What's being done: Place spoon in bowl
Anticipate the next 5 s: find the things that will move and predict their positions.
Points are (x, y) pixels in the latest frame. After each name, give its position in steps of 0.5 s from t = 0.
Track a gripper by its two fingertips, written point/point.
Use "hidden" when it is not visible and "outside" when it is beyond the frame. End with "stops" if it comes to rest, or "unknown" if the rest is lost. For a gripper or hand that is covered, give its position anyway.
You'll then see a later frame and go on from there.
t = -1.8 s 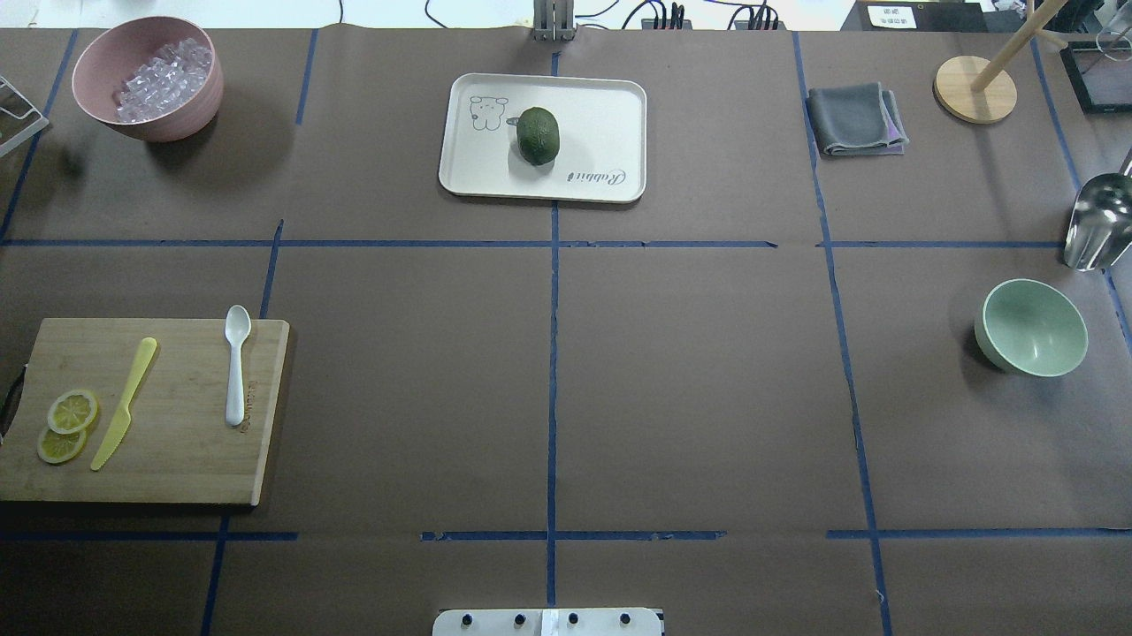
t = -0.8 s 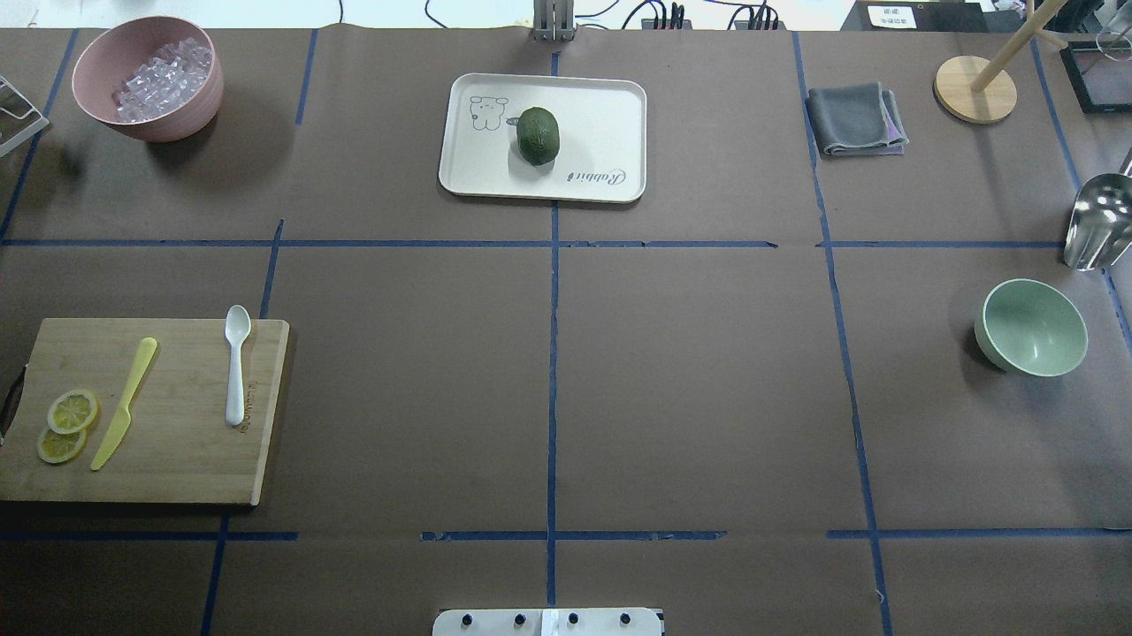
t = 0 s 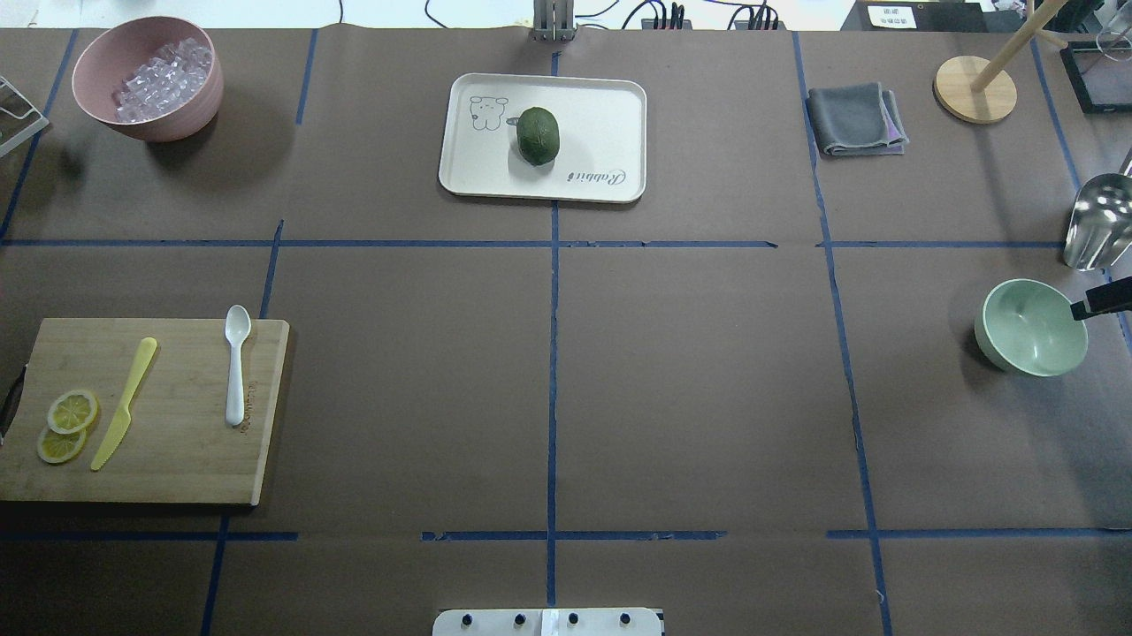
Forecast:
green bowl: (1031, 329) (1031, 329) (1026, 330) (1011, 322) (856, 285) (691, 272) (573, 315) (538, 332) stops
robot's right gripper: (1074, 313)/(1130, 312) (1053, 331)/(1109, 327) (1054, 329)/(1075, 328) (1040, 315)/(1042, 315) (915, 270)/(917, 271) (732, 289)/(734, 290) (600, 345)/(603, 346) (585, 355)/(589, 356) (578, 330)/(614, 346) (663, 229)/(731, 250) (886, 175)/(957, 174)

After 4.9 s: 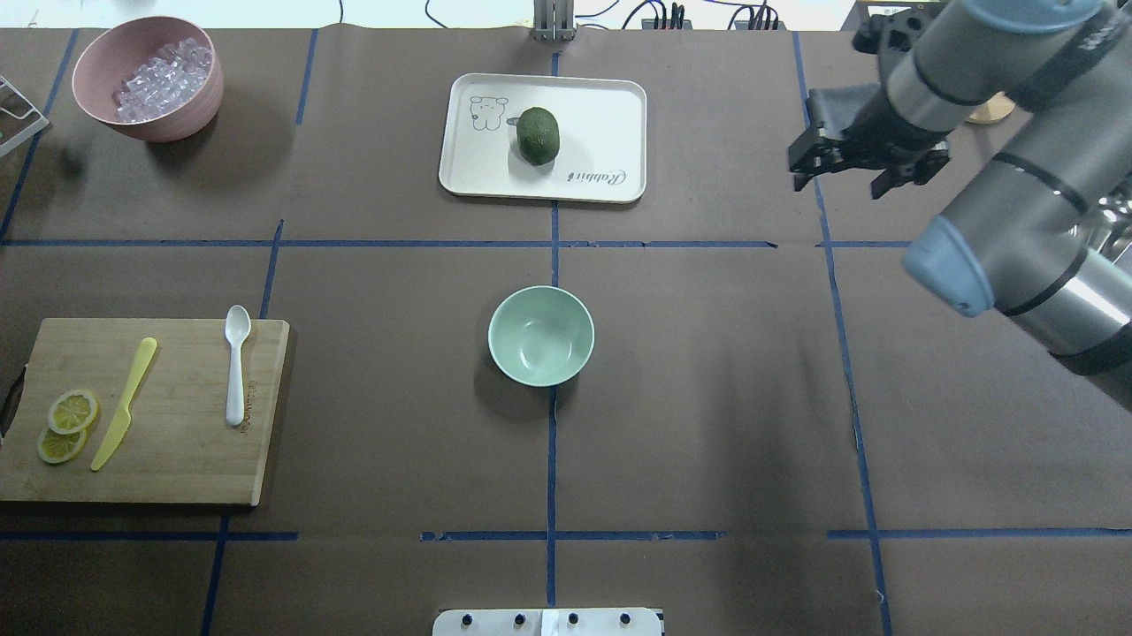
white plastic spoon: (235, 362) (235, 362) (235, 362) (235, 362) (235, 362) (235, 362) (235, 362) (235, 362) (235, 362) (246, 355) (343, 355)
robot's left gripper: outside outside outside outside/(52, 264) (95, 336)/(174, 332) (168, 363)/(239, 357) (199, 359)/(266, 353) (204, 363)/(262, 358) (231, 364)/(242, 363) (240, 359)/(251, 358) (331, 353)/(342, 354)
robot's right gripper: (821, 183)/(892, 188) (1069, 192)/outside outside outside stops

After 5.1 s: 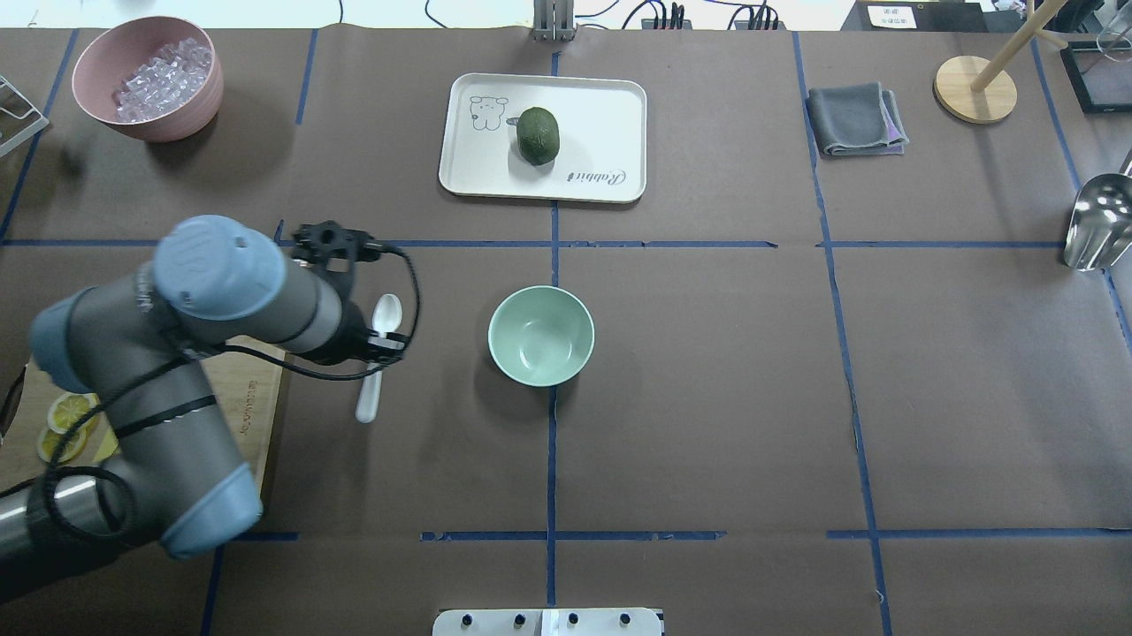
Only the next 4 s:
white plastic spoon: (377, 355) (433, 358) (490, 360) (534, 362) stops
robot's left gripper: (371, 355)/(382, 357) (489, 356)/(500, 359) (530, 346)/(542, 349) (503, 329)/(558, 340) (398, 290)/(464, 304) (205, 246)/(272, 269) outside outside outside

